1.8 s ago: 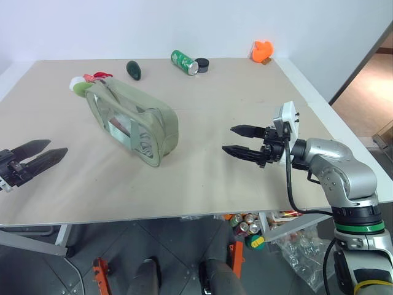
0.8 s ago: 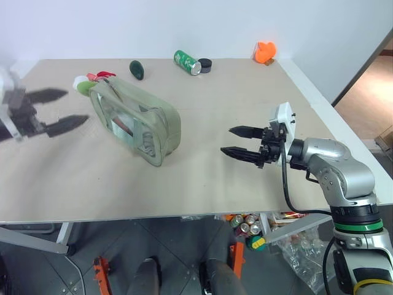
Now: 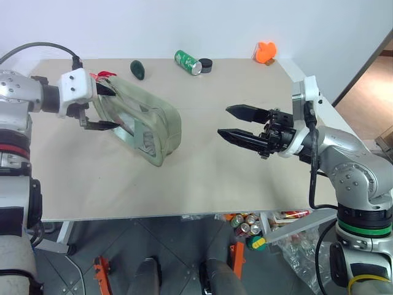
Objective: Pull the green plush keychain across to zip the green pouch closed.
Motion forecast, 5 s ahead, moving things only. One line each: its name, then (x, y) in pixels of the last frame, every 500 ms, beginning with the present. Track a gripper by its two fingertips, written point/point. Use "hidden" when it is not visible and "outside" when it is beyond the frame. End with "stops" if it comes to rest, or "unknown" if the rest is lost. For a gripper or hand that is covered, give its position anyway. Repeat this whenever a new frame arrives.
green zippered pouch: (134, 120) (134, 120) (136, 120) (142, 121) (143, 126) (139, 131) (150, 132) (155, 135) (152, 137) stops
green plush keychain: hidden hidden hidden hidden hidden (82, 114) (91, 118) (95, 124) (92, 127) stops
left gripper: (117, 95)/(120, 125) (125, 94)/(126, 124) (126, 101)/(128, 117) (136, 106)/(139, 112) (144, 108)/(147, 115) (145, 112)/(147, 120) (155, 112)/(158, 120) (160, 116)/(161, 136) (147, 82)/(150, 113) (94, 88)/(103, 109) (56, 117)/(66, 128)
right gripper: (225, 109)/(217, 131) (223, 112)/(215, 134) (223, 113)/(214, 134) (225, 112)/(215, 134) (222, 113)/(213, 135) (218, 114)/(209, 136) (217, 113)/(208, 136) (217, 113)/(208, 136) (214, 119)/(205, 141) (204, 125)/(195, 147) (196, 127)/(187, 143)

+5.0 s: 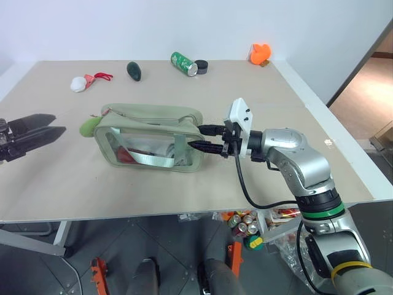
green plush keychain: (90, 127) (90, 128) (90, 128) (90, 127) (92, 118) (115, 106) (123, 109) (126, 115) stops
left gripper: (56, 117)/(66, 128) (87, 105)/(90, 125) (87, 114)/(93, 129) (88, 124)/(95, 132) (89, 116)/(96, 121) (111, 103)/(118, 108) (116, 109)/(122, 116) (105, 98)/(113, 113) (90, 112)/(99, 123) (96, 129)/(104, 136) (103, 133)/(109, 138)
right gripper: (196, 127)/(187, 143) (194, 134)/(189, 140) stops

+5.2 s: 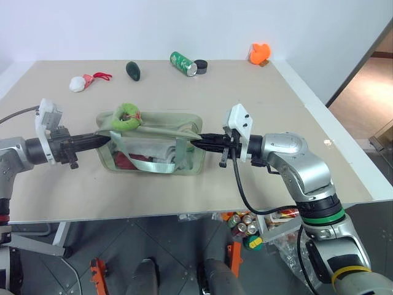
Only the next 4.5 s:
green zippered pouch: (151, 143) (154, 143) (155, 143) (155, 143) (155, 143) (155, 143) (157, 142) (164, 145) (160, 145) (160, 143)
green plush keychain: (127, 117) (129, 117) (130, 117) (131, 117) (131, 117) (131, 120) (181, 88) (244, 124) hidden (218, 146)
left gripper: (106, 135)/(111, 138) (108, 136)/(114, 140) (110, 137)/(115, 140) (110, 137)/(115, 140) (110, 137)/(115, 140) (111, 137)/(116, 140) (113, 137)/(119, 140) (118, 139)/(123, 141) (115, 137)/(122, 142) (110, 134)/(123, 145)
right gripper: (195, 135)/(190, 142) (225, 127)/(216, 148) (164, 100)/(158, 133) (141, 104)/(139, 138) (130, 112)/(129, 136) (133, 124)/(133, 132) (183, 85)/(179, 92) (240, 128)/(238, 134) (217, 145)/(215, 153) (219, 120)/(216, 140)

